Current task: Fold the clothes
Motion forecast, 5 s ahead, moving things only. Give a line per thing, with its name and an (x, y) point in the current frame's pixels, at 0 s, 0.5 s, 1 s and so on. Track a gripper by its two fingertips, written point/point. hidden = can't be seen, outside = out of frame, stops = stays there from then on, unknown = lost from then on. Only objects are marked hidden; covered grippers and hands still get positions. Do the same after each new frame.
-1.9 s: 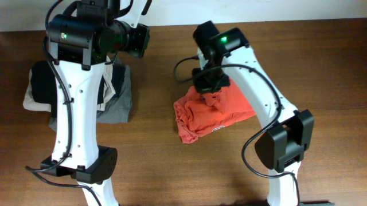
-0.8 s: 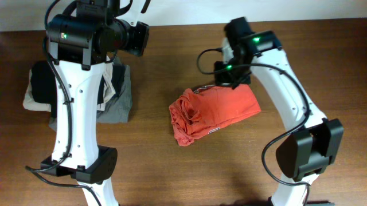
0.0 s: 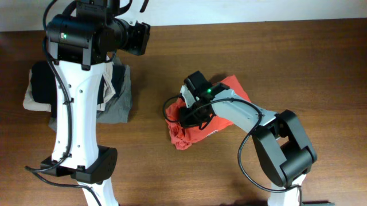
red shirt with white lettering: (209, 112) (209, 113) (209, 113) (210, 114) (205, 109) (205, 109) (203, 110) (201, 109) (197, 108) (197, 107) (205, 106)
robot's left gripper: (134, 32)/(154, 39) (155, 58)/(168, 59) (191, 105)/(191, 105) (180, 120)/(180, 120) (174, 109)/(176, 109) (173, 109)/(176, 108) (172, 108)/(175, 108) (167, 94)/(184, 93) (143, 48)/(162, 44) (144, 52)/(153, 49) (201, 80)/(201, 80)
robot's right gripper: (182, 125)/(182, 125) (221, 73)/(234, 74) (216, 94)/(216, 94) (224, 102)/(224, 102) (241, 92)/(255, 99) (234, 101)/(248, 107) (228, 110)/(229, 110) (252, 91)/(253, 91) (228, 92)/(230, 91) (225, 95)/(226, 95) (236, 94)/(237, 95)

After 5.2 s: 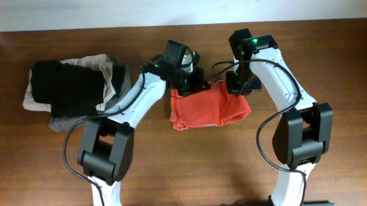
red shirt with white lettering: (209, 105) (208, 106) (207, 108) (210, 107) (215, 104) (220, 102) (210, 101) (200, 101) (195, 101) (193, 103) (204, 104)
robot's left gripper: (211, 87)/(211, 87) (215, 103)/(215, 103) (219, 104)/(219, 104) (206, 101)/(219, 96) (188, 93)/(201, 88) (169, 75)/(182, 69) (142, 53)/(157, 46) (142, 53)/(157, 46) (141, 52)/(157, 45) (134, 53)/(149, 45) (131, 52)/(147, 44)
robot's right gripper: (237, 94)/(237, 94) (235, 93)/(235, 93) (220, 97)/(220, 97) (220, 96)/(221, 95) (227, 94)/(228, 94) (249, 90)/(250, 90) (225, 84)/(227, 84) (205, 92)/(207, 92) (196, 95)/(198, 95) (187, 102)/(187, 102) (230, 95)/(230, 95)

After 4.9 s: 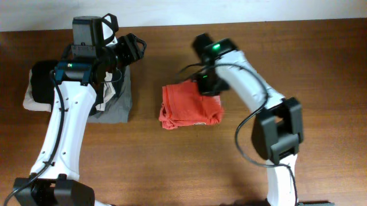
red shirt with white lettering: (191, 104) (224, 103) (222, 103) (199, 108) (163, 115) (204, 105) (240, 95) (202, 98) (229, 97) (225, 96) (219, 96)
robot's left gripper: (131, 52)/(147, 45) (131, 52)/(147, 44) (131, 52)/(147, 44) (131, 54)/(147, 46) (98, 50)/(114, 40) (92, 52)/(109, 42) (93, 52)/(110, 42) (95, 57)/(111, 47) (94, 55)/(111, 46) (96, 55)/(113, 46) (98, 56)/(115, 46)
robot's right gripper: (208, 95)/(209, 95) (276, 95)/(277, 95) (238, 88)/(239, 88) (204, 96)/(205, 96) (173, 98)/(173, 98) (221, 94)/(221, 94) (267, 88)/(267, 88) (206, 88)/(207, 87) (252, 88)/(253, 88) (257, 70)/(258, 71) (213, 86)/(214, 86)

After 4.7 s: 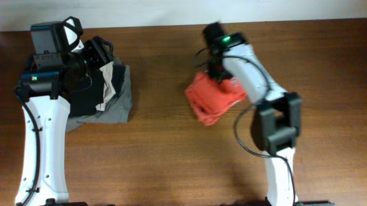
red shirt with white lettering: (215, 96) (222, 95) (228, 95) (228, 97) (216, 104) (210, 108) (227, 96) (237, 90) (234, 94) (227, 98) (220, 100)
robot's right gripper: (222, 77)/(223, 77) (217, 92)/(218, 92) (263, 71)/(263, 71) (250, 69)/(251, 69) (226, 79)/(227, 79) (239, 83)/(239, 83) (250, 66)/(251, 65) (255, 72)/(255, 72) (242, 83)/(243, 83) (231, 95)/(232, 95) (220, 96)/(220, 96)

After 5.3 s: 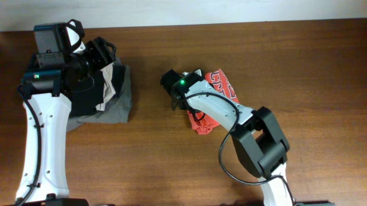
robot's left gripper: (99, 59)/(117, 48) (99, 59)/(117, 48) (99, 59)/(117, 48) (100, 60)/(118, 49) (101, 60)/(118, 49) (120, 58)/(141, 55) (165, 64)/(174, 65) (196, 89)/(198, 90) (180, 86)/(187, 85) (164, 92)/(178, 87) (189, 123)/(201, 116)
robot's right gripper: (213, 99)/(214, 98) (212, 106)/(216, 104) (205, 101)/(219, 95) (212, 86)/(212, 86) (200, 99)/(200, 99) (203, 97)/(203, 97) (219, 104)/(219, 104) (211, 120)/(211, 120) (211, 121)/(212, 121) (215, 110)/(216, 110) (224, 102)/(226, 102)

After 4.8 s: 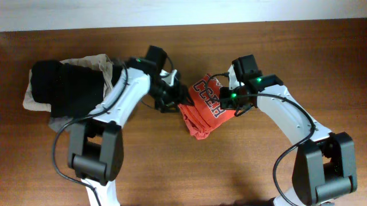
red shirt with white lettering: (208, 107) (209, 106) (209, 106) (209, 106) (210, 105) (209, 103) (208, 102) (210, 100) (214, 95) (151, 74) (72, 49)
robot's left gripper: (181, 110)/(195, 104) (189, 130)/(202, 121) (181, 122)/(200, 110) (186, 120)/(202, 107) (191, 118)/(202, 109) (191, 114)/(205, 104) (191, 111)/(202, 103) (198, 107)/(199, 106) (203, 99)/(204, 99) (175, 59)/(177, 57) (60, 43)/(60, 39)
robot's right gripper: (222, 103)/(223, 103) (225, 103)/(226, 103) (225, 103)/(227, 103) (225, 104)/(227, 104) (225, 106)/(227, 106) (214, 113)/(214, 113) (209, 115)/(209, 115) (209, 115)/(209, 115) (264, 82)/(265, 82) (276, 86)/(277, 87) (276, 88)/(276, 88)

